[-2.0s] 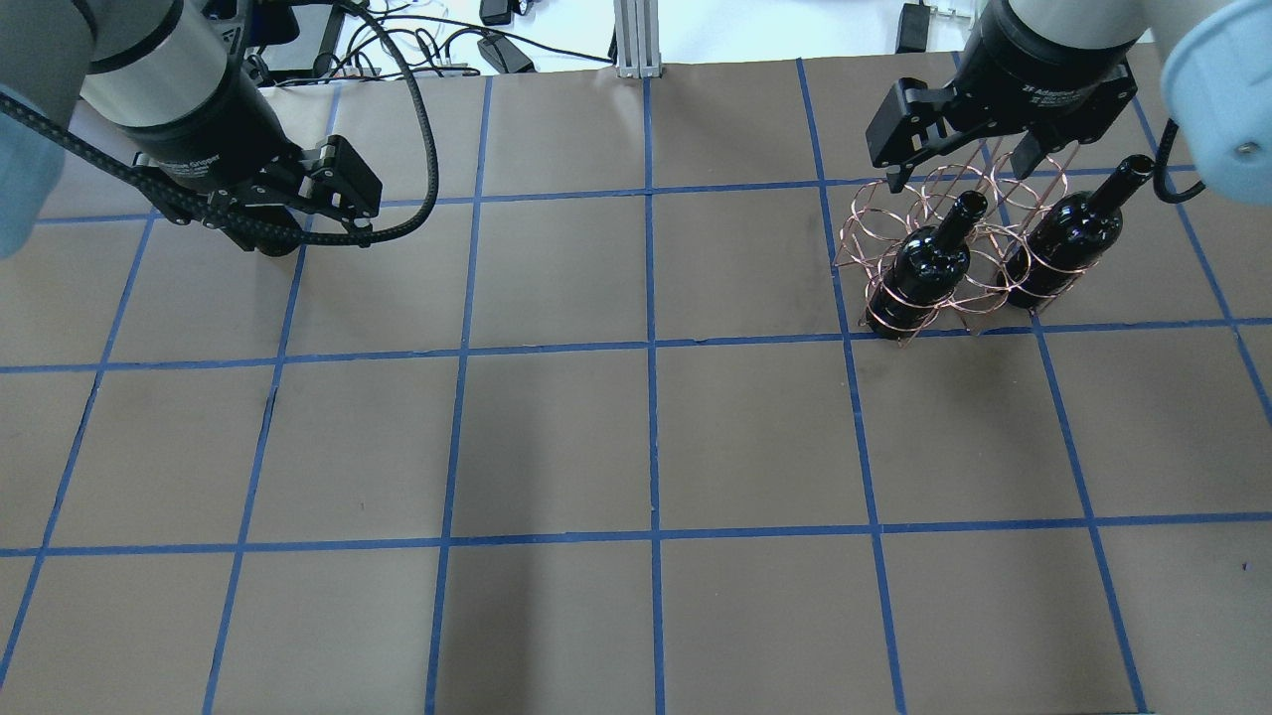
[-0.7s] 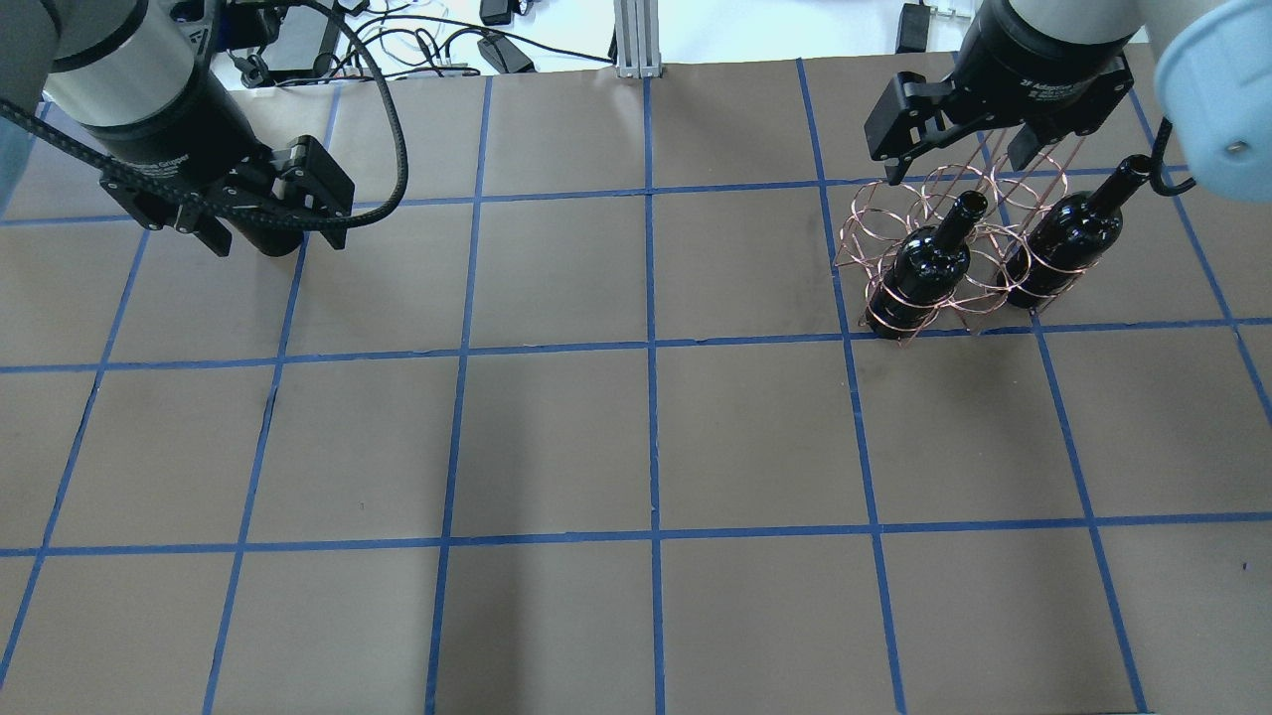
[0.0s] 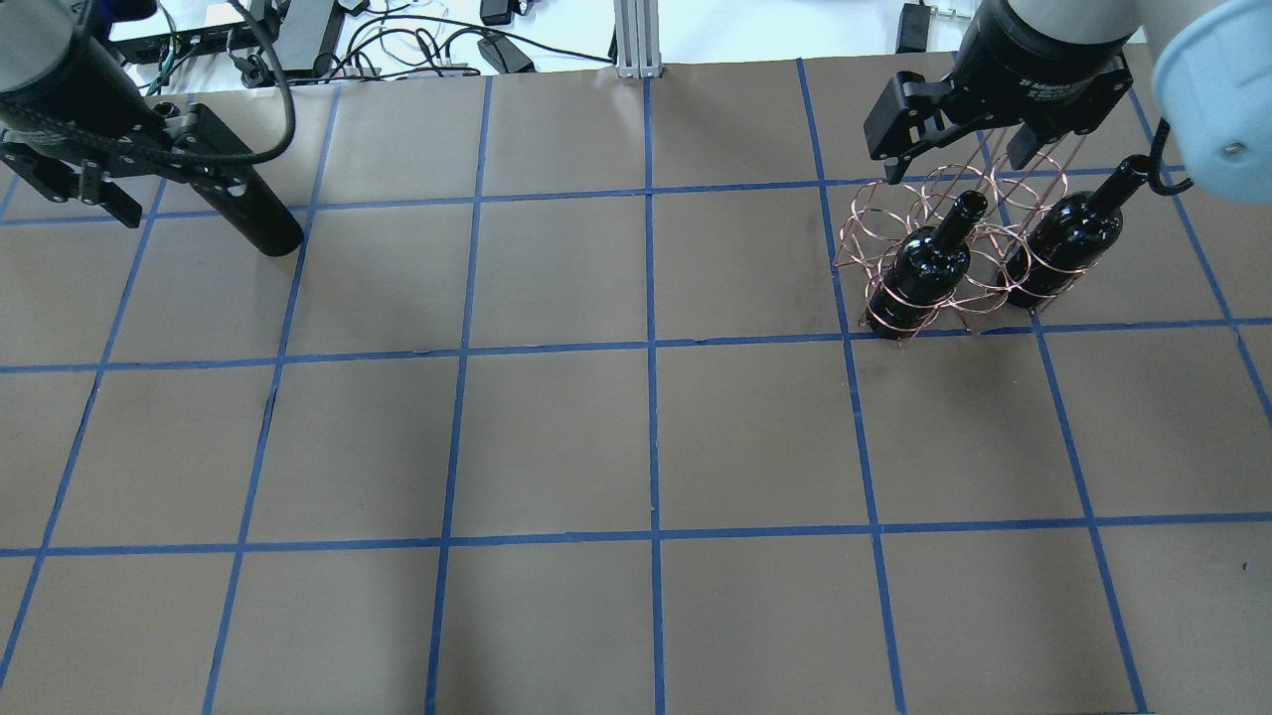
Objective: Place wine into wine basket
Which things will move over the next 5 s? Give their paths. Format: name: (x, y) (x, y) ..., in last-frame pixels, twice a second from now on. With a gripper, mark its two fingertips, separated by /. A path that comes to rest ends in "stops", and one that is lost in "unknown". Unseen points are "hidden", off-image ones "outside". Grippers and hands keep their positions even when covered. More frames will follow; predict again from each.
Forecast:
dark wine bottle: (236, 191) (236, 191) (236, 191) (236, 191) (236, 191) (236, 191) (236, 191) (238, 187) (241, 181) (273, 183) (378, 213)
robot's left gripper: (146, 218)/(249, 208) (62, 144)/(159, 136) (67, 125)/(155, 122) (99, 124)/(179, 124) (129, 122)/(203, 121) (147, 129)/(218, 127) (164, 143)/(214, 141) (174, 144)/(200, 143) (164, 136)/(189, 136) (212, 136)/(238, 135) (327, 167)/(353, 165)

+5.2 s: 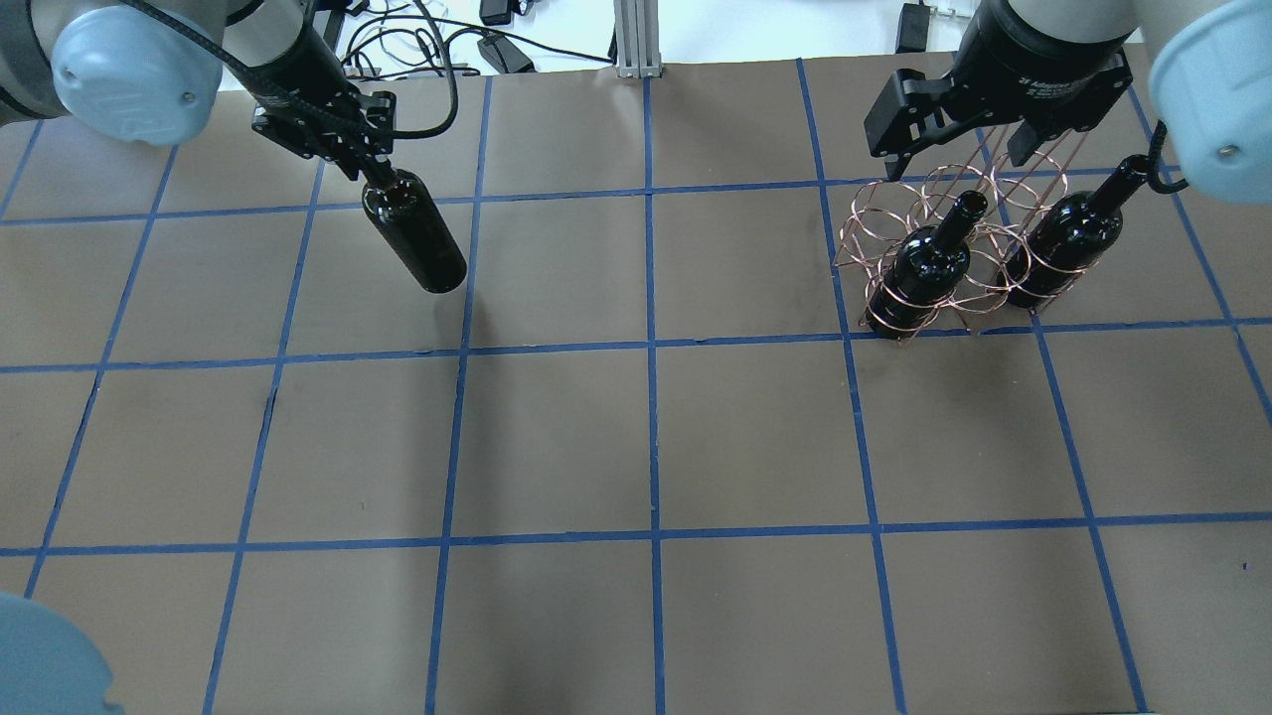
dark wine bottle: (411, 222) (510, 267) (585, 319) (603, 347) (607, 354) stops
robot's left gripper: (358, 174)/(384, 172) (473, 219)/(500, 219) (556, 268)/(584, 269) (574, 298)/(602, 300) (574, 301)/(604, 303) (536, 269)/(616, 273) (381, 169)/(473, 158) (189, 151)/(282, 130) (93, 174)/(197, 156) (87, 186)/(193, 170) (98, 195)/(203, 180)
robot's right gripper: (897, 169)/(1011, 155) (898, 169)/(1013, 155) (914, 165)/(1030, 152) (923, 165)/(1039, 153) (922, 163)/(1038, 151) (919, 159)/(1037, 147) (852, 164)/(969, 162) (697, 178)/(808, 187) (568, 211)/(665, 226) (572, 266)/(662, 277) (569, 302)/(656, 312)

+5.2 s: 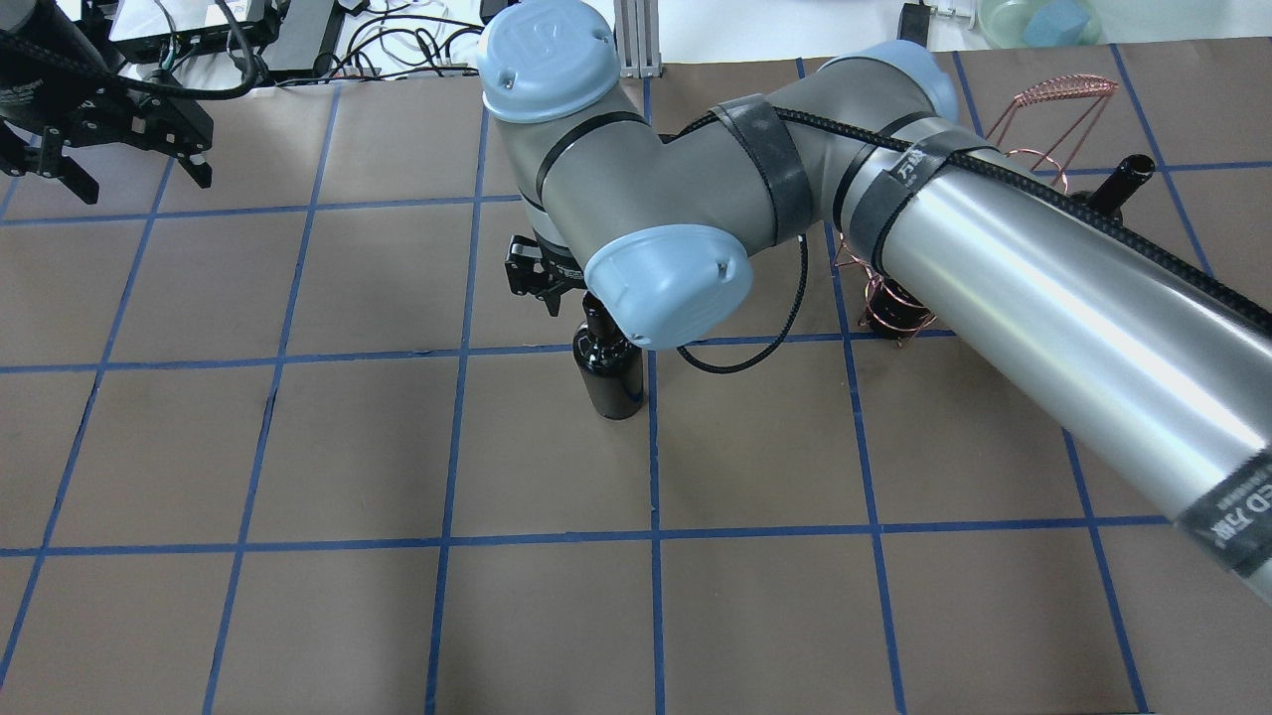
dark wine bottle: (608, 357) (608, 357) (608, 357) (606, 346) (779, 320) (965, 292) (1060, 228) (1088, 178) (1053, 174) (1046, 173) (1040, 184)
robot's left gripper: (98, 195)/(203, 180) (101, 199)/(206, 185) (102, 200)/(207, 185) (104, 201)/(209, 186) (106, 201)/(211, 186) (107, 201)/(212, 185) (156, 194)/(260, 182) (221, 197)/(326, 190) (244, 221)/(348, 216) stops
robot's right gripper: (568, 306)/(655, 316) (575, 314)/(642, 321) (584, 317)/(623, 322) (592, 310)/(622, 314) (708, 269)/(743, 271) (974, 231)/(1019, 226) (1150, 164)/(1199, 156) (1136, 91)/(1178, 82) (1098, 95)/(1134, 86) (1088, 101)/(1120, 91) (1081, 107)/(1113, 98)

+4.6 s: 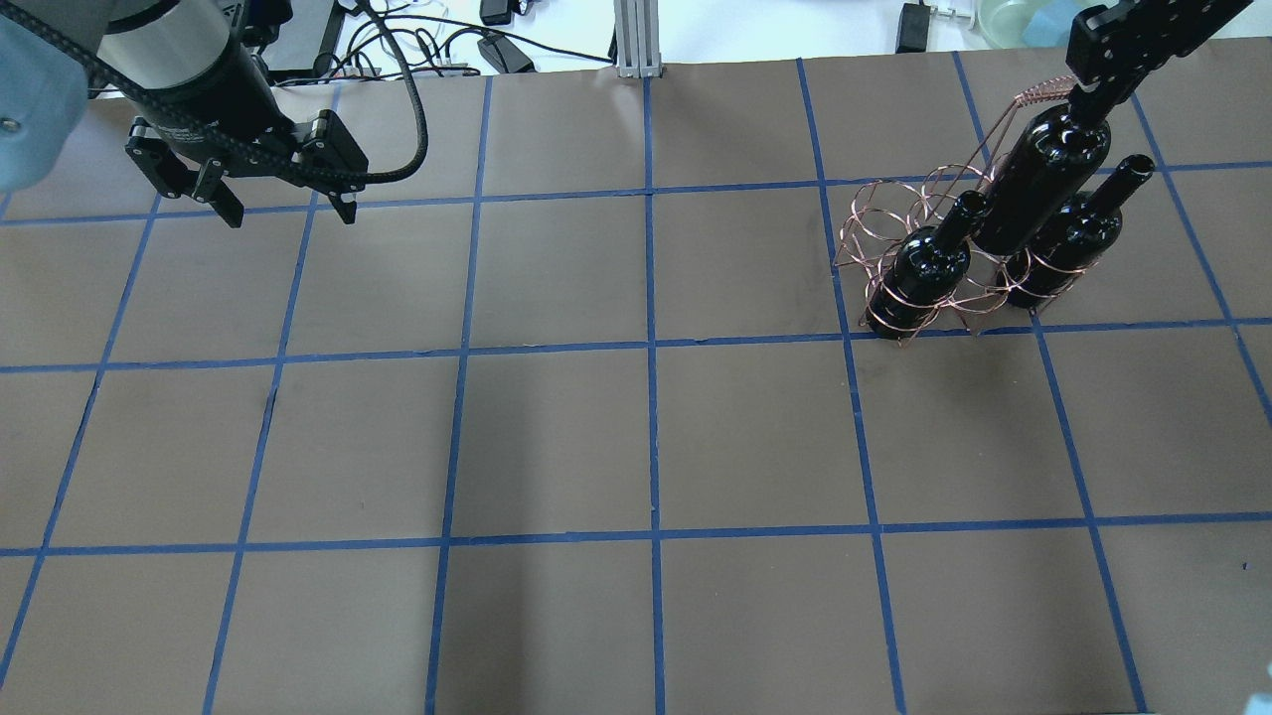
dark wine bottle: (1045, 173) (1038, 187) (1032, 195) (1028, 200) (1020, 212) (1009, 229) (1002, 244) stops
robot's right gripper: (1088, 100)/(1120, 90) (1080, 113)/(1112, 104) (1073, 124)/(1105, 116) (1069, 125)/(1100, 117) (1059, 141)/(1089, 133) (1043, 163)/(1072, 156) (1030, 179)/(1057, 171) (1023, 193)/(1050, 185) (1023, 154)/(1094, 133) (999, 130)/(1104, 104) (902, 172)/(1020, 158)

